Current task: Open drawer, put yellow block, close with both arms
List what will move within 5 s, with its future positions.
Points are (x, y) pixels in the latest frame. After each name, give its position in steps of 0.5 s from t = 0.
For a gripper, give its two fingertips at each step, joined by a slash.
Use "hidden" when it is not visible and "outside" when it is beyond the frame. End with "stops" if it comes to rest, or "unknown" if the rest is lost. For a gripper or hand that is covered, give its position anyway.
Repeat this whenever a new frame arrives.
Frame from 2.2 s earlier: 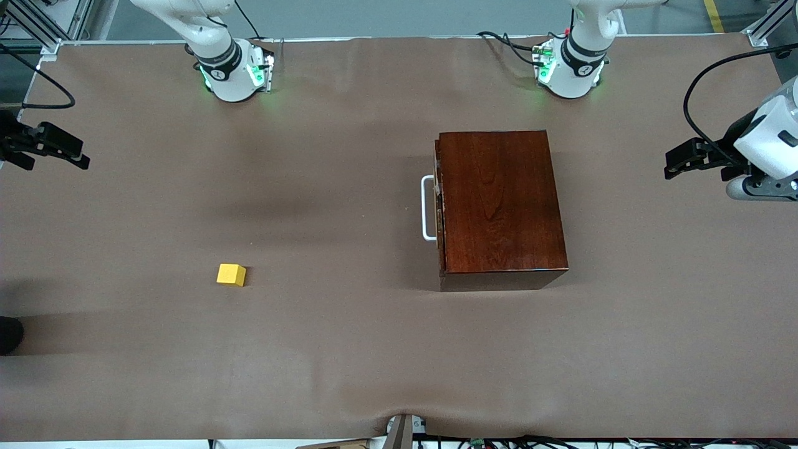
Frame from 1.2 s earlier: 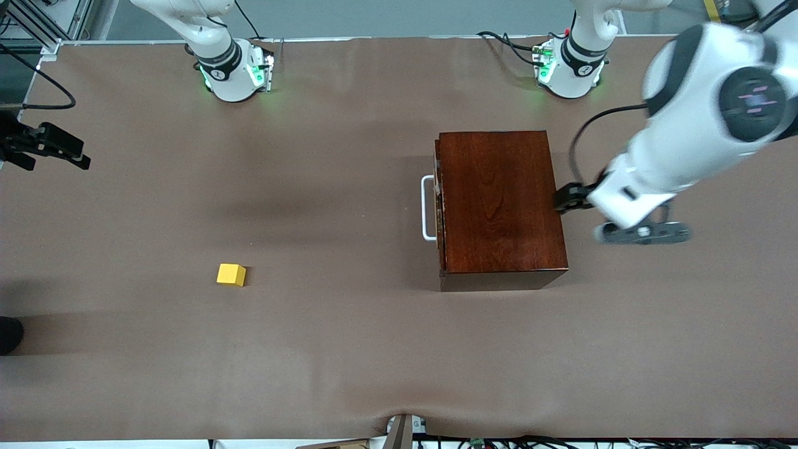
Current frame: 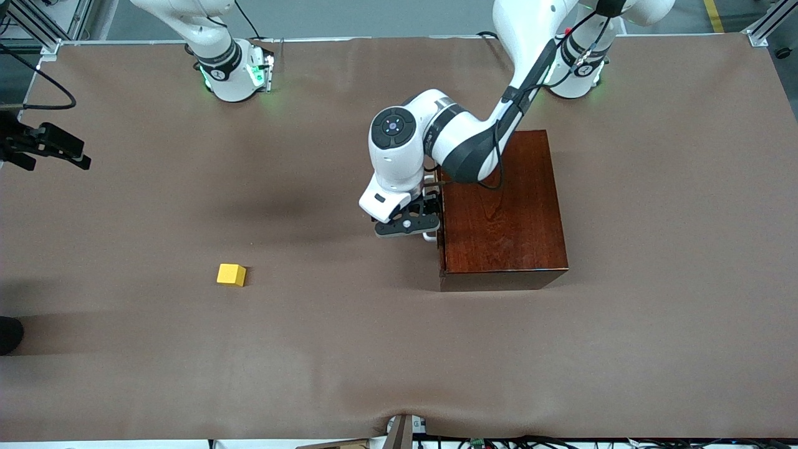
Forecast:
yellow block: (231, 274) (231, 274) (231, 274) (231, 274) (231, 274) (231, 274) (231, 274) (231, 274) (231, 274) (230, 276) (210, 256)
wooden drawer with white handle: (490, 208) (490, 208) (490, 208) (489, 208) (479, 208) (461, 209) (444, 209) (433, 210) stops
robot's left gripper: (388, 224)/(424, 218) (391, 219)/(428, 213) (391, 211)/(426, 205) (390, 212)/(425, 206) (382, 215)/(417, 209) (354, 211)/(389, 210) (335, 209)/(370, 210) (325, 208)/(362, 210) (324, 206)/(363, 208) (438, 259)/(481, 251) (568, 264)/(614, 256)
robot's right gripper: (36, 165)/(86, 165) (36, 166)/(87, 165) (36, 166)/(87, 165) (38, 166)/(89, 165) (46, 168)/(96, 166) (84, 188)/(132, 184) (143, 216)/(187, 215) (183, 254)/(220, 254) (207, 264)/(239, 265) (217, 273)/(243, 275) (206, 272)/(226, 273)

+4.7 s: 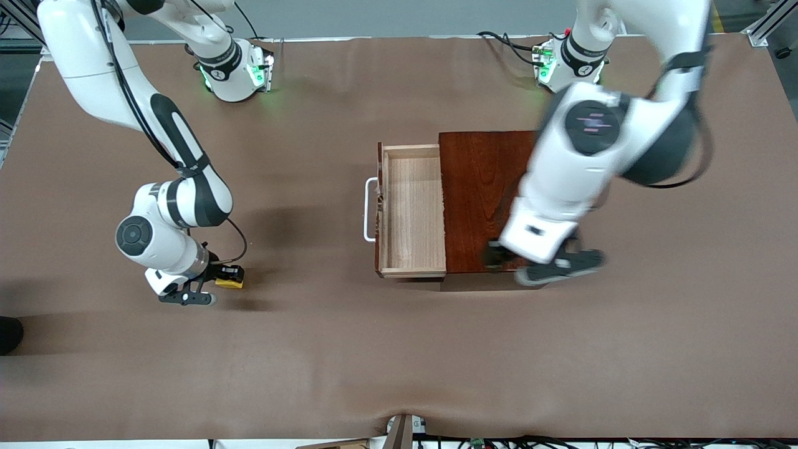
yellow block: (229, 277) (199, 243) (280, 194) (397, 191) (413, 236) stops
robot's left gripper: (491, 270)/(534, 261) (607, 245)/(655, 240) (666, 174)/(718, 177) (684, 148)/(739, 150) (679, 148)/(734, 150) (669, 151)/(721, 153) (537, 182)/(582, 176) (408, 198)/(446, 185) (350, 204)/(374, 178) (354, 221)/(357, 189) (371, 221)/(373, 188)
robot's right gripper: (220, 278)/(238, 279) (191, 251)/(213, 250) (262, 195)/(288, 195) (388, 198)/(412, 200) (400, 238)/(421, 240) (396, 234)/(431, 237) (298, 206)/(343, 209) (90, 215)/(138, 207) (57, 200)/(106, 194) (53, 185)/(103, 180) (52, 181)/(103, 175)

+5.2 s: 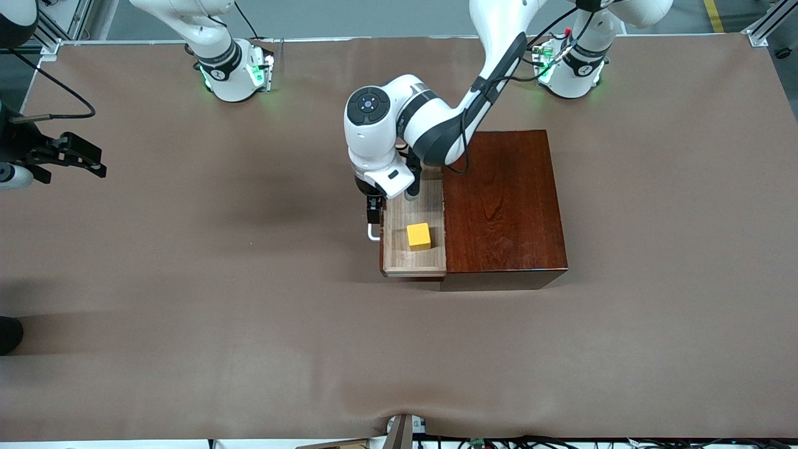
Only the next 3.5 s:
yellow block: (419, 236) (450, 236) hidden hidden hidden hidden hidden hidden
wooden drawer with white handle: (436, 208) (471, 208) (489, 208) stops
robot's left gripper: (375, 220)/(377, 187) (410, 225)/(409, 191) (433, 227)/(431, 193) (436, 228)/(434, 193) (457, 241)/(464, 203) (578, 281)/(591, 239) (667, 241)/(694, 207) (668, 184)/(715, 172)
robot's right gripper: (51, 178)/(102, 173) (49, 166)/(99, 165) (50, 162)/(101, 161) stops

